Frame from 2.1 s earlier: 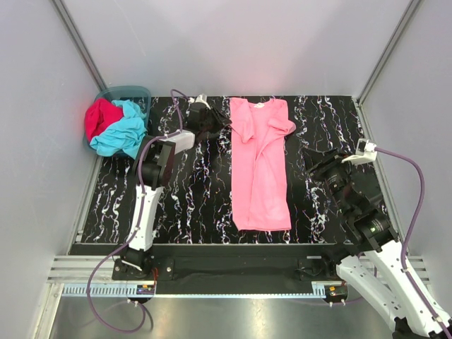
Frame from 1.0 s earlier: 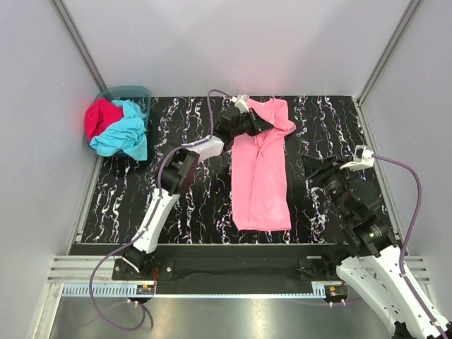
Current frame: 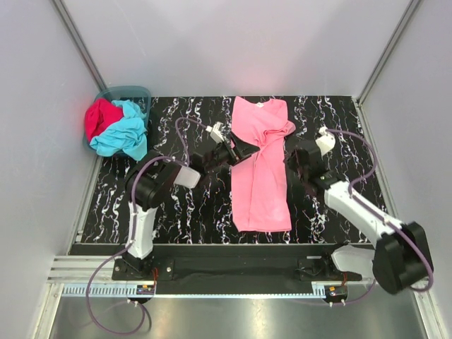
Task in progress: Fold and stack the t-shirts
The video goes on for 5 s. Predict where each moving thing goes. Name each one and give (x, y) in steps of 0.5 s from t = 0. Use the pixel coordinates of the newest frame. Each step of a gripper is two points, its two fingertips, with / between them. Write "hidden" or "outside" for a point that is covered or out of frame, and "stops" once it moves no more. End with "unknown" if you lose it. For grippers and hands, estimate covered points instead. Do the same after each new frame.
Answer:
robot's left gripper: (251, 154)/(259, 147) (242, 176)/(249, 170) (237, 192)/(244, 186) (235, 191)/(242, 187) stops
robot's right gripper: (289, 154)/(296, 159) (308, 124)/(314, 130) (303, 127)/(306, 132) (295, 130)/(298, 134) (293, 127)/(297, 132) (295, 127)/(295, 127) (293, 125)/(297, 131) (292, 125)/(295, 129) (293, 127)/(293, 127) (298, 115)/(298, 115) (297, 110)/(297, 110)

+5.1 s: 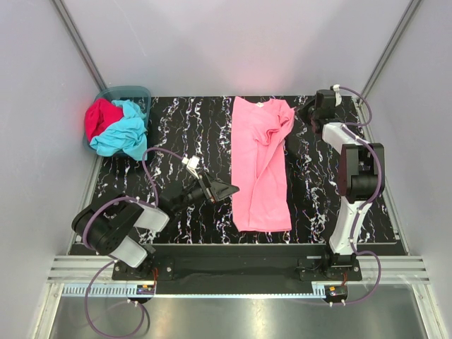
robot's left gripper: (233, 188)/(239, 187) (233, 189)/(238, 188) (234, 190)/(240, 190) (234, 191)/(240, 190) (233, 192)/(239, 191) (233, 189)/(238, 190) (232, 192)/(238, 192) (231, 197)/(239, 196) (228, 207)/(236, 202) (234, 211)/(242, 207) (237, 214)/(245, 211)
robot's right gripper: (296, 110)/(296, 110) (297, 106)/(297, 106) (296, 98)/(296, 98) (278, 91)/(278, 91) (258, 110)/(258, 110) (245, 114)/(245, 114) (239, 107)/(245, 113) (260, 105)/(269, 113) (291, 163)/(300, 171) (288, 198)/(296, 208) (287, 206)/(296, 216)

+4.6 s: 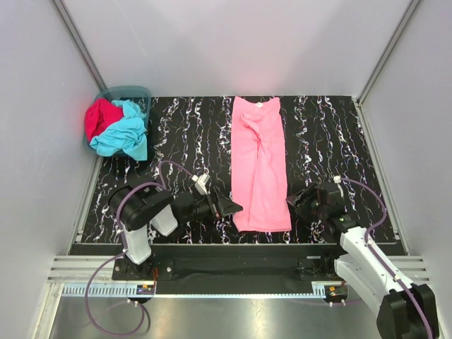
robot's left gripper: (235, 211)/(243, 207) (236, 215)/(244, 211) (224, 210)/(236, 209) (228, 213)/(239, 211) (229, 215)/(239, 213) (232, 216)/(240, 214) (226, 220)/(236, 219) (230, 218)/(239, 218) (230, 219)/(239, 218) (230, 219)/(241, 218) (233, 217)/(245, 217)
robot's right gripper: (287, 199)/(296, 209) (288, 205)/(297, 215) (290, 202)/(300, 212) (287, 204)/(296, 214) (282, 213)/(288, 223) (281, 213)/(286, 222) (286, 205)/(293, 215) (291, 209)/(299, 219) (285, 220)/(291, 230) (286, 219)/(292, 230) (288, 216)/(294, 227)

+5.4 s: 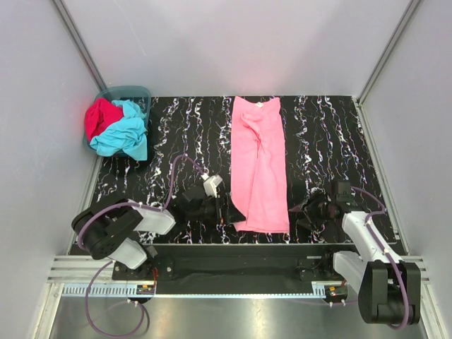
robot's right gripper: (291, 210)/(297, 221) (293, 205)/(299, 215) (290, 204)/(296, 214) (288, 209)/(292, 218) (281, 218)/(285, 227) (287, 217)/(292, 226) (290, 219)/(297, 228) (286, 218)/(293, 226) (282, 216)/(289, 225) stops

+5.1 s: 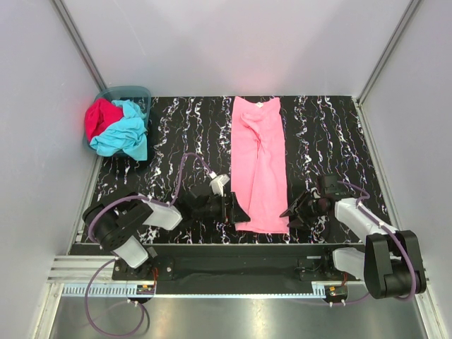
robot's left gripper: (238, 218)/(250, 219) (241, 224)/(241, 224) (237, 225)/(237, 225) (243, 211)/(243, 211) (246, 202)/(246, 202) (250, 192)/(250, 192) (249, 192)/(249, 192) stops
robot's right gripper: (281, 216)/(287, 224) (281, 216)/(287, 224) (283, 212)/(289, 220) (284, 214)/(290, 222) (283, 218)/(290, 226) (283, 218)/(289, 226) (279, 216)/(285, 224) (280, 223)/(286, 231) (278, 217)/(283, 225) (276, 214)/(281, 222) (277, 215)/(278, 218)

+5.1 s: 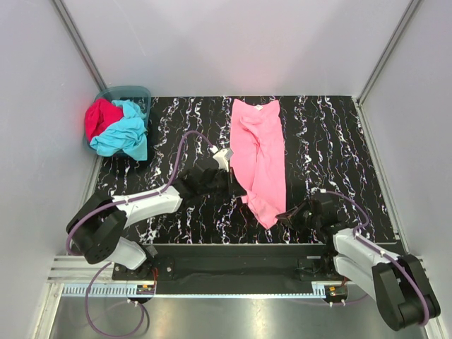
pink t-shirt: (258, 160) (258, 164) (257, 166) (257, 171) (256, 172) (255, 168) (256, 164) (258, 162) stops
robot's left gripper: (246, 192)/(246, 192) (240, 200)/(240, 200) (233, 217)/(233, 217) (240, 211)/(240, 211) (233, 224)/(233, 224) (232, 202)/(232, 202) (232, 193)/(232, 193) (239, 180)/(239, 180) (236, 179)/(236, 179) (233, 174)/(233, 174) (235, 172)/(235, 172)
robot's right gripper: (277, 217)/(277, 217) (279, 218)/(279, 218) (278, 211)/(278, 211) (279, 207)/(279, 207) (283, 215)/(283, 215) (278, 201)/(278, 201) (275, 185)/(275, 185) (283, 177)/(283, 177) (279, 173)/(279, 173) (279, 170)/(279, 170) (279, 169)/(279, 169)

